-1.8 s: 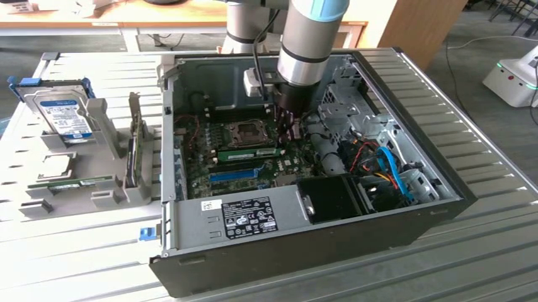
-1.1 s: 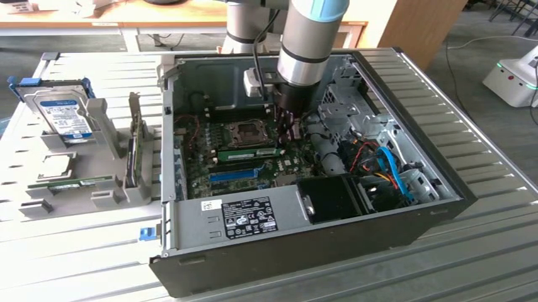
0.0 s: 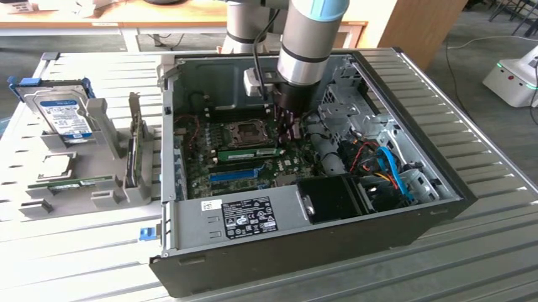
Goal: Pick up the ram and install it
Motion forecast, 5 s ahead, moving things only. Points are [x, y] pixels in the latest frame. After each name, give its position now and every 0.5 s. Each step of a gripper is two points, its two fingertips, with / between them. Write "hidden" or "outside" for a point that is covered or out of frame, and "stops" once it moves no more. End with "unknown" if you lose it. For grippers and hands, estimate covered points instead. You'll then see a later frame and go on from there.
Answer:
robot gripper: [282, 146]/[282, 143] [283, 143]/[282, 141] [283, 141]/[283, 139] [284, 140]/[283, 137] [284, 139]/[283, 136] [284, 138]/[283, 135] [283, 138]/[282, 135] [281, 138]/[281, 135] [278, 138]/[277, 136] [271, 139]/[270, 137] [264, 140]/[264, 138]

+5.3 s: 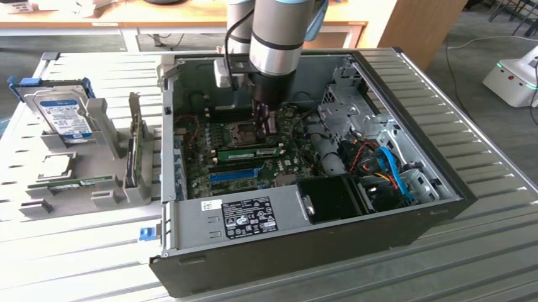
robot gripper: [261, 141]/[260, 138] [257, 142]/[256, 139] [253, 143]/[252, 140] [249, 143]/[248, 141] [245, 144]/[244, 142] [241, 145]/[240, 142] stops

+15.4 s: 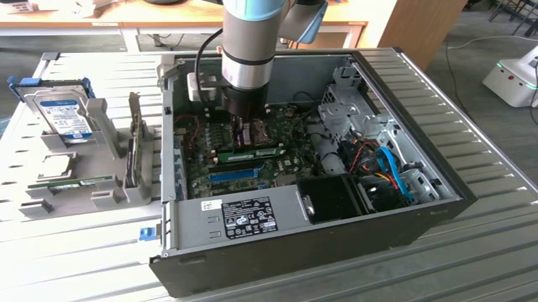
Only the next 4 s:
robot gripper: [239, 153]/[239, 150] [239, 153]/[239, 150] [239, 153]/[239, 150] [239, 152]/[239, 150] [239, 152]/[239, 149] [239, 150]/[239, 147] [240, 146]/[240, 144] [240, 143]/[240, 140] [240, 139]/[240, 137]

